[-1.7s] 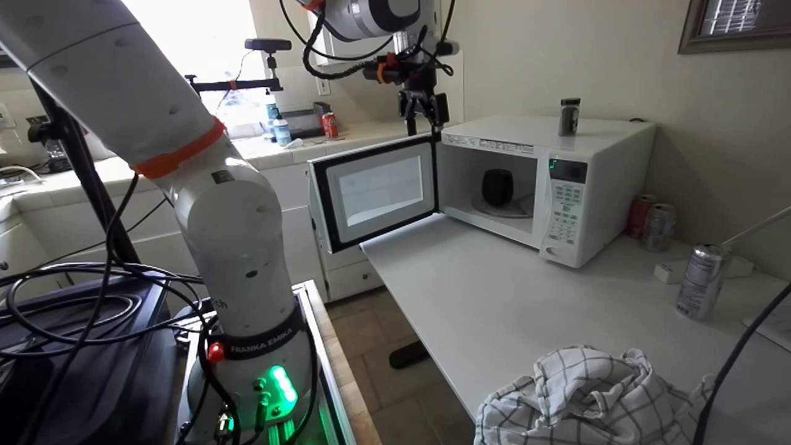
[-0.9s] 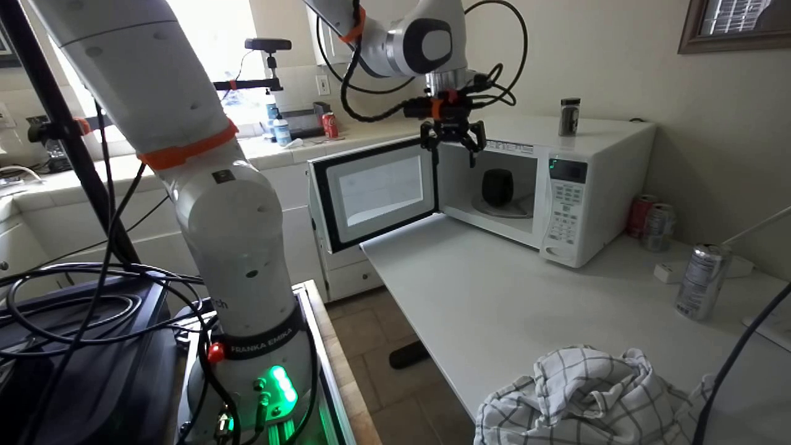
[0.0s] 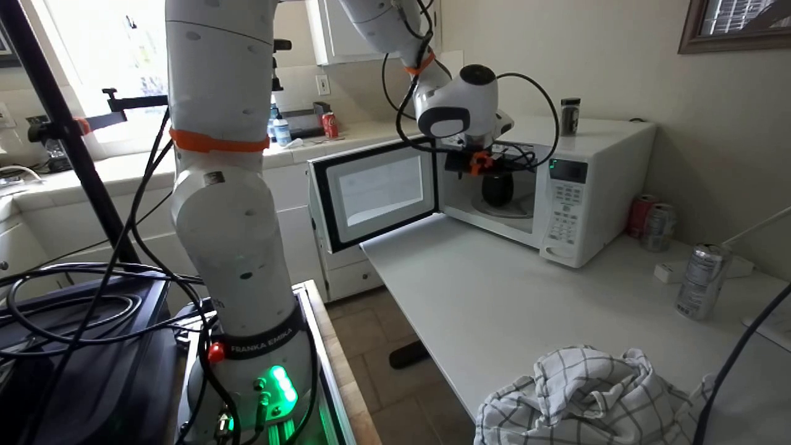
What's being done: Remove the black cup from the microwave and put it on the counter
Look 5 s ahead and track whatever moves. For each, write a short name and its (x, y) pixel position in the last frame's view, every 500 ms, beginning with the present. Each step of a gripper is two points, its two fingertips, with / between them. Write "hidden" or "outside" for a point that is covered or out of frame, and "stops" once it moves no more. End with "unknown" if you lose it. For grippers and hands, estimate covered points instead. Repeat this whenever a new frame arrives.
gripper: (492, 181)/(462, 178) (497, 192)/(467, 188) (497, 191)/(468, 186) (514, 192)/(485, 186) (523, 187)/(494, 183) (521, 191)/(492, 187) (518, 197)/(491, 190) (522, 200)/(495, 193) (521, 202)/(494, 196) (524, 197)/(497, 191) (526, 195)/(499, 191)

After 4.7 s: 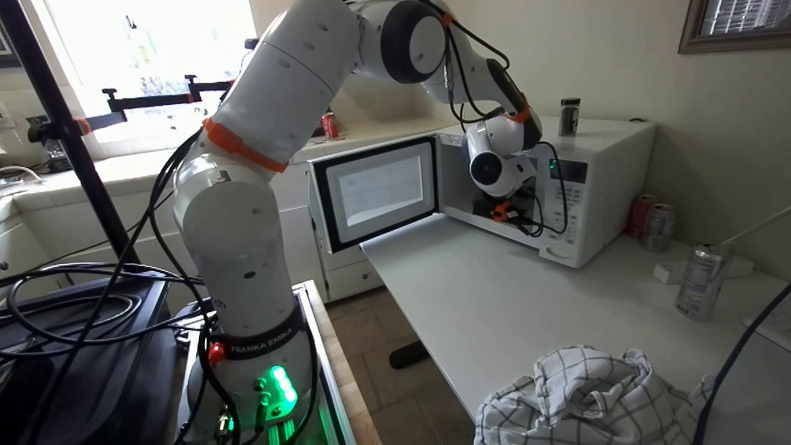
gripper: (526, 195)/(499, 190) (524, 195)/(501, 192) (515, 196)/(507, 195) (511, 195)/(506, 195) (509, 195)/(504, 194) (507, 191)/(502, 191) (506, 190)/(501, 189) (507, 190)/(502, 190) (507, 189)/(502, 188) (499, 189)/(494, 189) (489, 193)/(484, 192)

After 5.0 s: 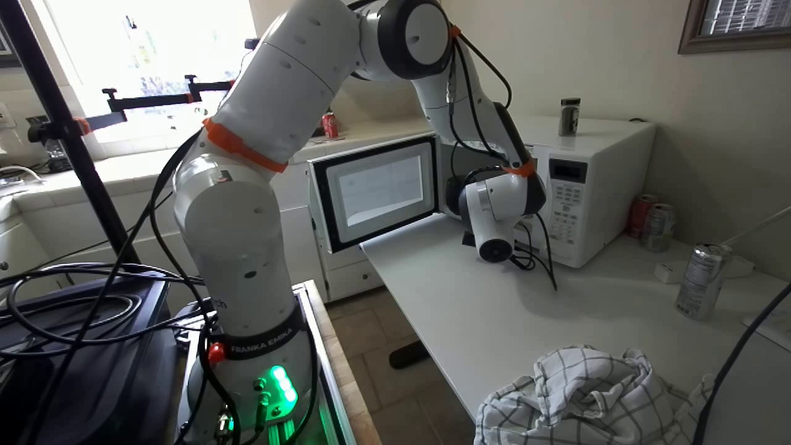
black cup: hidden hidden hidden hidden (526, 230) (559, 248) (597, 268) (634, 286) hidden hidden hidden
gripper: (489, 193)/(484, 192) (483, 201)/(478, 200) (486, 210)/(481, 208) (517, 232)/(511, 228) (558, 248)/(551, 243) (561, 252)/(554, 247) (624, 288)/(615, 281) (679, 309)/(668, 301) (680, 283)/(668, 278) (641, 275)/(631, 272) (641, 279)/(632, 275)

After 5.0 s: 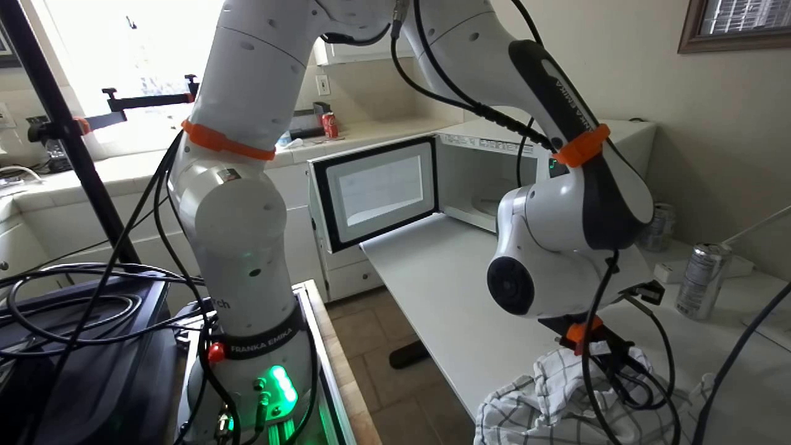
gripper: (641, 279)/(632, 275) (638, 274)/(629, 271) (628, 279)/(620, 276) (637, 278)/(618, 272) (652, 283)/(613, 270) (656, 276)/(617, 267) (661, 269)/(620, 263) (656, 269)/(625, 265) (627, 267)/(618, 266) (608, 267)/(602, 266) (613, 267)/(598, 264)

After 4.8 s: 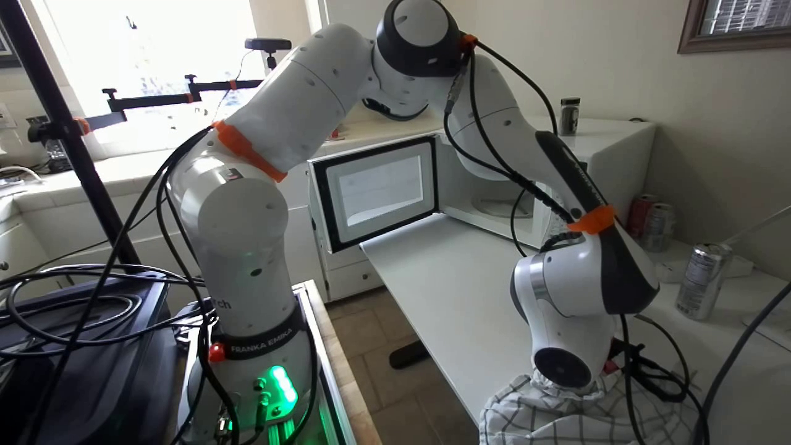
gripper: (609, 267)/(600, 265) (624, 269)/(592, 264) (639, 276)/(590, 269) (639, 286)/(589, 281) (634, 297)/(584, 292) (644, 293)/(591, 288) (638, 274)/(582, 269) (627, 251)/(573, 244) (605, 248)/(557, 239) (608, 248)/(559, 237) (587, 253)/(549, 231)

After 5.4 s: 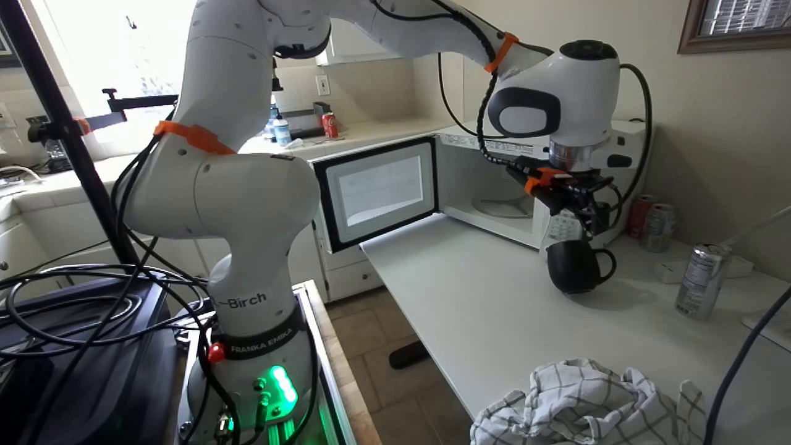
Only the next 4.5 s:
black cup: (577, 266) (577, 266) (577, 266) (577, 267) (578, 269) (590, 274) (589, 277) (593, 289) (596, 301) (599, 310)
gripper: (583, 241)/(554, 217) (579, 229)/(557, 209) (584, 244)/(562, 230) (595, 254)/(570, 240) (593, 265)/(575, 253) (597, 272)/(593, 268) (600, 281)/(598, 279) (607, 298)/(605, 295) (616, 310)/(612, 304) (630, 283)/(606, 262)

